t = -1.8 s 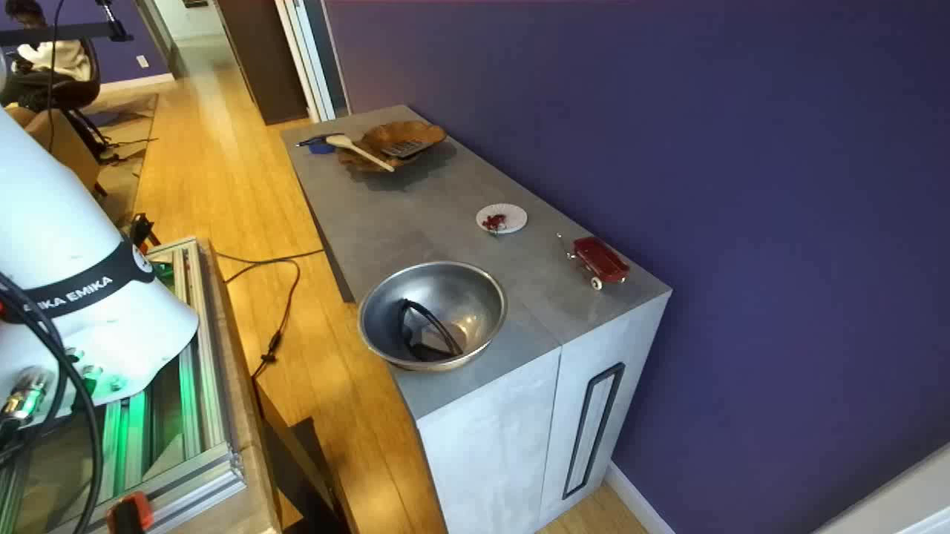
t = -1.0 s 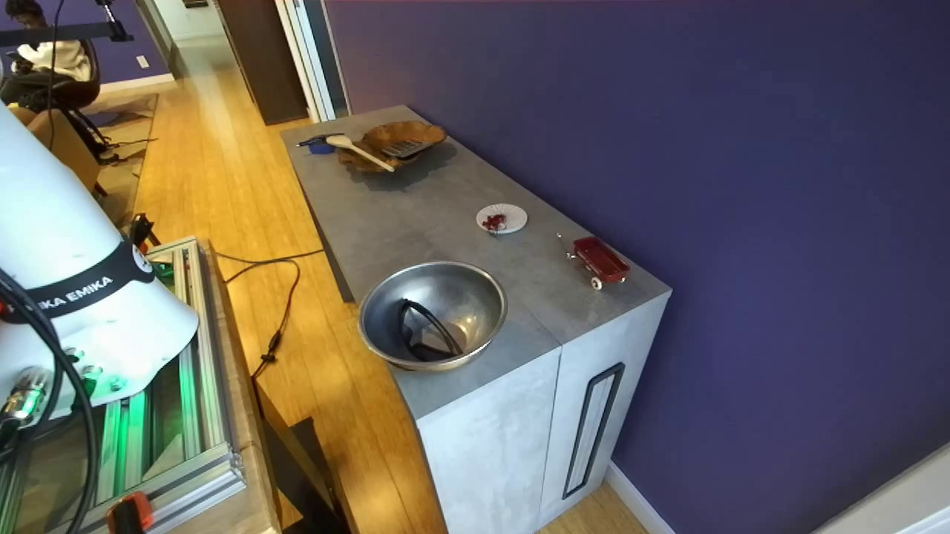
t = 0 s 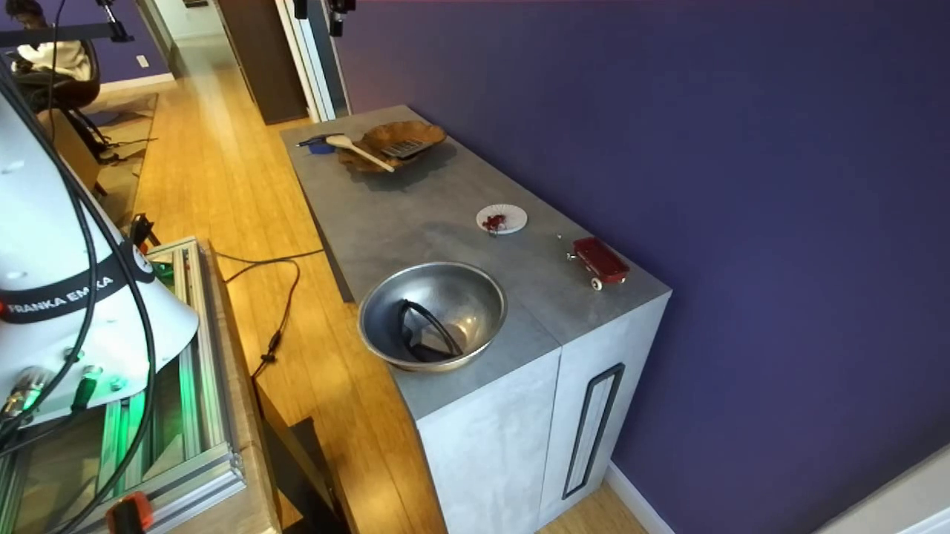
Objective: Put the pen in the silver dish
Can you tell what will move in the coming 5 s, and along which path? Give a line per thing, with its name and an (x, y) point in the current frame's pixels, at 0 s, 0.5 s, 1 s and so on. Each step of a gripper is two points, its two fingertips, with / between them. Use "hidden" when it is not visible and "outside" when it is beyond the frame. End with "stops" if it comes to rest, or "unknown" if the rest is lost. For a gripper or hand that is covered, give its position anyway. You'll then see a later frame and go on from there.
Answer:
gripper: (336, 35)/(304, 20) (343, 48)/(312, 25) (308, 74)/(277, 49) (309, 81)/(279, 56) (318, 113)/(298, 90) (317, 126)/(303, 107) (317, 127)/(307, 113) (320, 137)/(312, 127) (320, 139)/(317, 135) stops

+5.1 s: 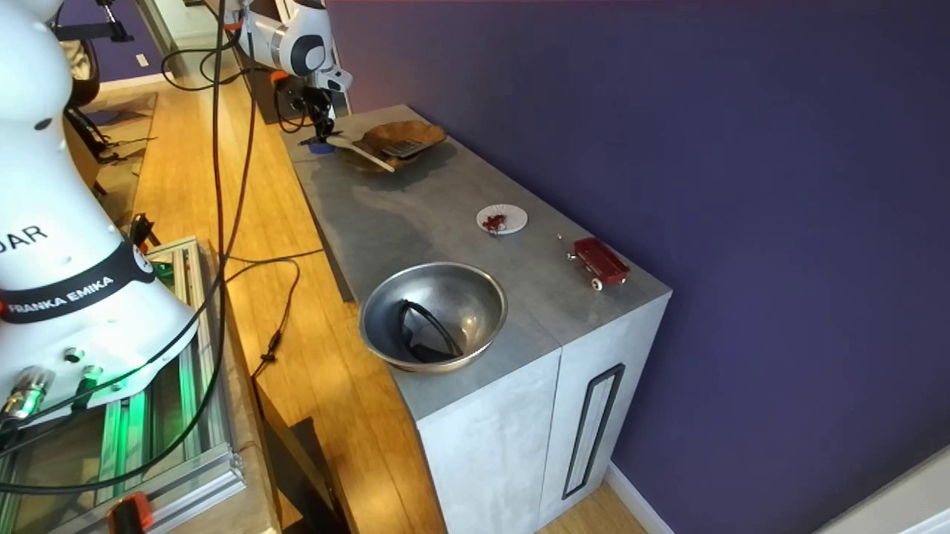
black pen: (321, 138) (328, 105) (364, 92) (368, 99) (416, 122) (427, 141) (439, 160) (450, 179) (451, 198) (474, 221) (455, 245)
gripper: (324, 142)/(320, 138) (330, 111)/(328, 108) (364, 96)/(364, 92) (370, 101)/(370, 97) (418, 125)/(419, 121) (412, 170)/(415, 166) (427, 173)/(430, 169) (450, 188)/(456, 184) (452, 207)/(460, 204) (472, 227)/(479, 222) (455, 254)/(462, 249)

